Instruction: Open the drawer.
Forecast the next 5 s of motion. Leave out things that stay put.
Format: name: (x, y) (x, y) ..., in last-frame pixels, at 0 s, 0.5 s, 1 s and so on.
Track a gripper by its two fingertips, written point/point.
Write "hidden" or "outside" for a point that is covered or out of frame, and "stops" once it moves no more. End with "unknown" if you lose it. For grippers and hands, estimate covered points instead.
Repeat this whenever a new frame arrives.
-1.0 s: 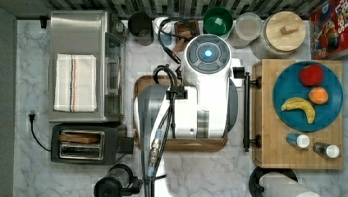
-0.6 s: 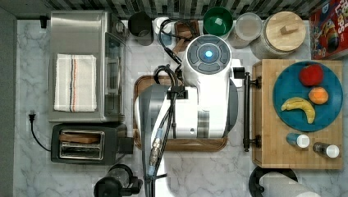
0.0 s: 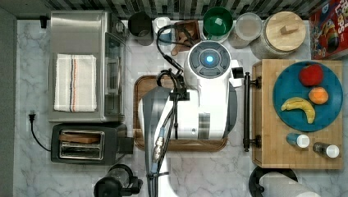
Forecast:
wooden drawer with black handle: (293, 113) (293, 113) (293, 113) (293, 113) (293, 113) (293, 113) (293, 113) (293, 113) (289, 113) (280, 113) (265, 113)
gripper: (211, 99)/(188, 83) (225, 106)/(200, 98) (245, 115)/(220, 108) (263, 109)/(237, 104) (269, 98)/(243, 93) (260, 103)/(236, 99) (255, 113)/(232, 109) (253, 115)/(231, 111) (251, 115)/(229, 107) (243, 112)/(222, 104) (222, 110)/(201, 105)

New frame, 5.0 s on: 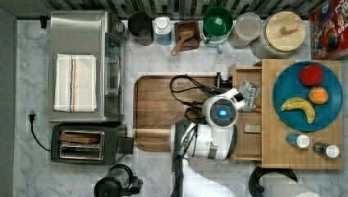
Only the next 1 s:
wooden drawer with black handle: (265, 113) (247, 113) (236, 113)
gripper: (222, 110)/(201, 105) (202, 109)/(181, 103) (193, 110)/(173, 103)

